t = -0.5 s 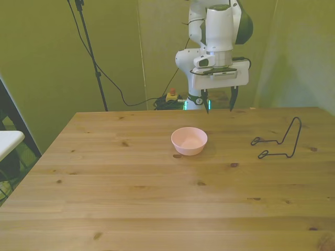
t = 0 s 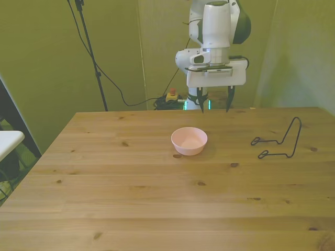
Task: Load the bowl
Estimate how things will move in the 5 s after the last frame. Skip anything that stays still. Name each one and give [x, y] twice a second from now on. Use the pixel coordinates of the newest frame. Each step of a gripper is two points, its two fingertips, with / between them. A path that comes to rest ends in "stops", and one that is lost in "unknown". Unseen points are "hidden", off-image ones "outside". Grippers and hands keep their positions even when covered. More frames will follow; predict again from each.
pink bowl: [189, 141] [189, 141] [189, 141] [189, 141] [191, 141] [201, 139] [218, 132] [235, 125] [252, 121] [268, 122] [280, 125]
gripper: [204, 110]/[226, 109] [201, 128]/[224, 130] [198, 141]/[220, 144] [198, 144]/[218, 147] [204, 145]/[215, 146] [208, 144]/[210, 144] [221, 130]/[221, 130] [241, 113]/[241, 113] [276, 107]/[276, 107] [287, 108]/[287, 108] [290, 111]/[290, 111]

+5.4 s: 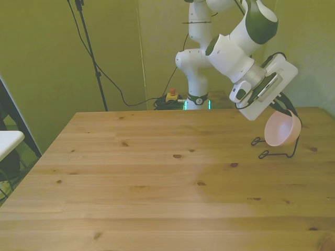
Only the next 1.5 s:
pink bowl: [283, 128] [282, 134] [280, 135] [278, 136]
gripper: [293, 114]/[293, 114] [292, 120]/[292, 120] [290, 123]/[290, 123] [288, 124]/[291, 121]

